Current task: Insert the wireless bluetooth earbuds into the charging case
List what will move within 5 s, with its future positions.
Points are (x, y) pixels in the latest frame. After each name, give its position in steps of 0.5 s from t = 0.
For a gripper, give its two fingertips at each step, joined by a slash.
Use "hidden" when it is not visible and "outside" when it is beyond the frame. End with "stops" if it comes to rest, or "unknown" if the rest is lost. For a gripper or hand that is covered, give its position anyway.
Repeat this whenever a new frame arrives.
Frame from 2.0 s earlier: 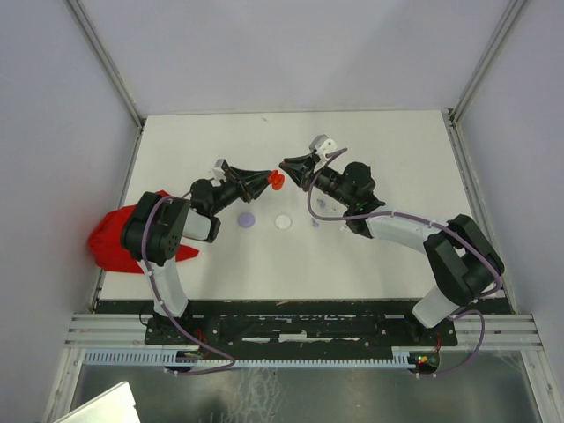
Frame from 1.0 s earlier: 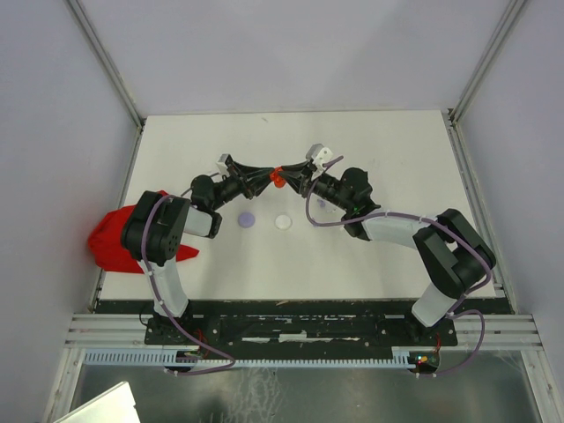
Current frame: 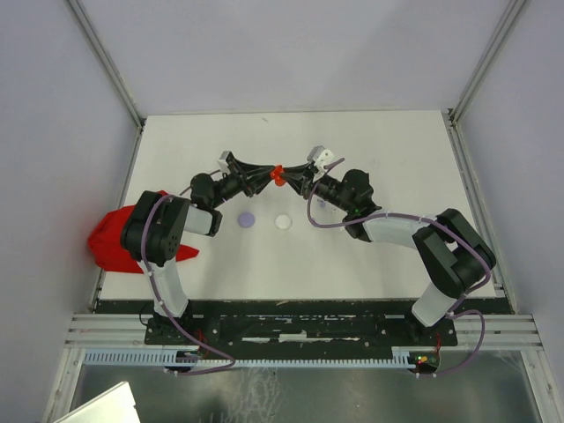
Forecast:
robot's right gripper: (280, 173)/(283, 170) (278, 176)/(287, 163) (299, 144)/(321, 136) (301, 192)/(326, 183) (293, 190)/(317, 181) (292, 188)/(317, 180) (300, 183)/(325, 177) (302, 198)/(326, 190) (285, 191)/(308, 180) (283, 181)/(307, 171) (288, 180)/(312, 168)

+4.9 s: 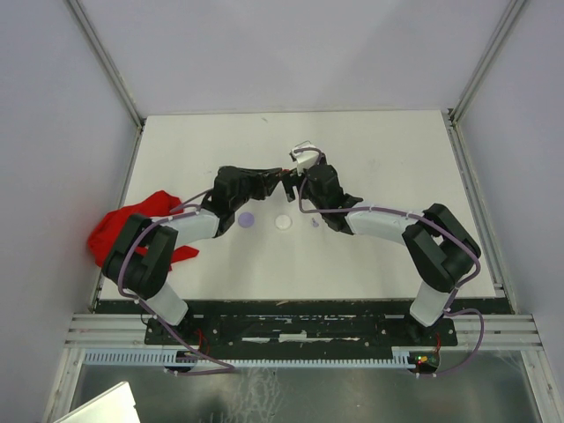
orange charging case: (285, 173) (279, 175) (278, 179) (278, 182) (278, 185) (279, 185) (279, 185) (279, 185) (279, 185) (279, 185) hidden
purple charging case: (247, 219) (247, 219) (247, 219) (247, 219) (247, 219) (247, 219) (247, 219) (247, 219) (247, 219) (247, 219) (260, 205)
robot's left gripper: (281, 176)/(280, 170) (272, 178)/(272, 173) (270, 180)/(272, 175) (272, 178)/(275, 174) (270, 184)/(276, 176) (244, 168)/(253, 156) (213, 193)/(223, 177) (204, 198)/(213, 181) (203, 203)/(212, 186) (199, 204)/(207, 186) (196, 204)/(204, 186)
robot's right gripper: (287, 181)/(311, 169) (298, 183)/(324, 172) (305, 193)/(331, 183) (303, 200)/(328, 190) (302, 202)/(327, 192) (284, 204)/(305, 191) (261, 226)/(278, 207) (250, 229)/(264, 209) (244, 230)/(257, 209) (243, 222)/(258, 202) (250, 201)/(269, 185)

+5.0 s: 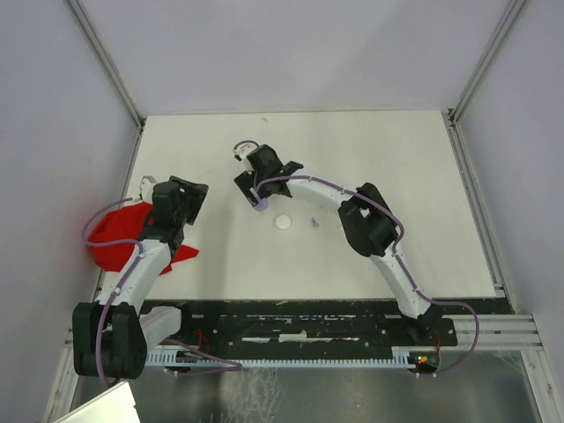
purple charging case: (261, 204) (260, 204) (260, 203) (260, 203) hidden hidden hidden (280, 193) (281, 192) (281, 190) hidden
robot's left gripper: (196, 204)/(204, 186) (200, 206)/(207, 188) (204, 206)/(211, 188) (205, 206)/(212, 188) (204, 205)/(211, 188) (206, 206)/(213, 189) (227, 192)/(233, 178) (257, 176)/(261, 167) (272, 184)/(276, 176) (274, 187)/(278, 180) (278, 192)/(282, 184)
robot's right gripper: (250, 200)/(269, 184) (253, 210)/(270, 193) (255, 211)/(269, 196) (254, 209)/(266, 196) (255, 211)/(266, 199) (256, 209)/(265, 200) (270, 193)/(280, 184) (278, 201)/(287, 191) stops

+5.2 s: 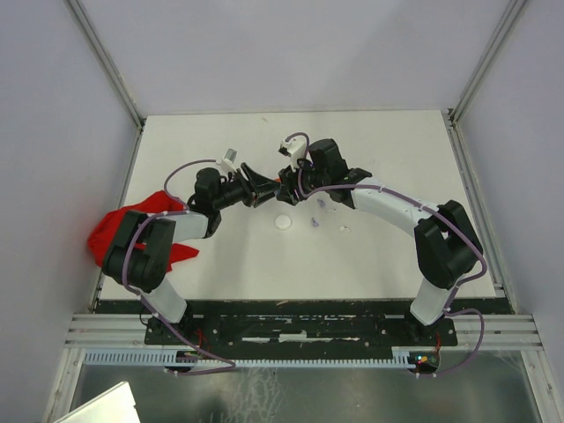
purple charging case: hidden hidden hidden hidden (283, 186) (283, 186) (283, 184) (282, 181) (281, 178) (280, 176) (275, 169)
robot's left gripper: (278, 192)/(282, 185) (278, 192)/(281, 187) (276, 190)/(279, 185) (277, 188)/(279, 184) (277, 187)/(278, 184) (277, 185)/(278, 183) (277, 185)/(278, 182) (277, 182)/(278, 180) (277, 180)/(277, 178) (276, 176)/(276, 173) (268, 164)/(269, 162)
robot's right gripper: (278, 196)/(287, 187) (278, 196)/(288, 186) (279, 195)/(288, 185) (279, 195)/(289, 185) (279, 194)/(288, 184) (281, 191)/(297, 177) (290, 180)/(311, 170) (289, 190)/(309, 181) (287, 188)/(308, 179) (285, 185)/(305, 176) (298, 194)/(319, 185)

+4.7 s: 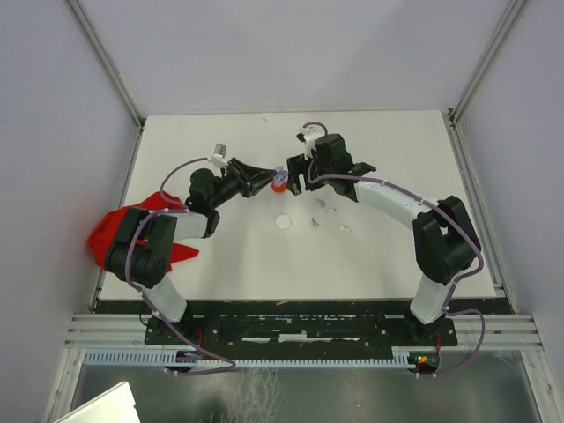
purple charging case: (280, 175) (272, 164) (271, 169) stops
purple earbud: (322, 204) hidden hidden hidden hidden hidden hidden hidden (330, 198) stops
robot's left gripper: (275, 175)/(275, 172) (267, 163)/(267, 161) (266, 169)/(267, 166) stops
robot's right gripper: (287, 186)/(307, 178) (308, 200)/(328, 192) (316, 213)/(328, 208) (316, 211)/(327, 206) (319, 207)/(331, 202) (323, 204)/(335, 200) (325, 201)/(337, 197) (327, 200)/(340, 196) (332, 197)/(346, 194) (332, 194)/(346, 190) (328, 190)/(342, 187)

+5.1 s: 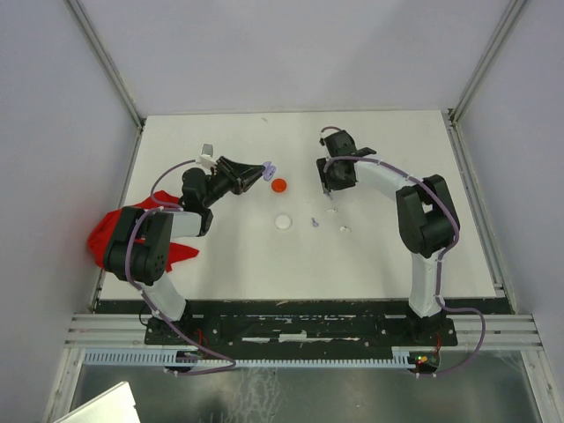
purple charging case: (269, 170) (269, 170) (269, 170) (268, 170) (268, 170) (267, 170) (269, 172) (272, 173) (279, 173) (283, 173) (285, 174)
purple earbud: (329, 195) (328, 195) (328, 195) (328, 195) (328, 195) (328, 195) hidden hidden (288, 165) stops
robot's left gripper: (264, 171)/(264, 168) (264, 171)/(264, 168) (264, 171)/(264, 168) (264, 171)/(264, 168) (263, 171)/(263, 168) (263, 171)/(263, 168) (263, 171)/(263, 168) (268, 173)/(268, 170) (277, 175)/(276, 172) stops
robot's right gripper: (326, 191)/(340, 187) (322, 192)/(335, 189) (322, 194)/(333, 191) (323, 194)/(332, 192) (325, 194)/(331, 192) (325, 193)/(329, 192) (324, 182)/(328, 182) (306, 157)/(309, 156) (293, 159)/(295, 159) (287, 161)/(289, 160) (286, 162)/(288, 161)

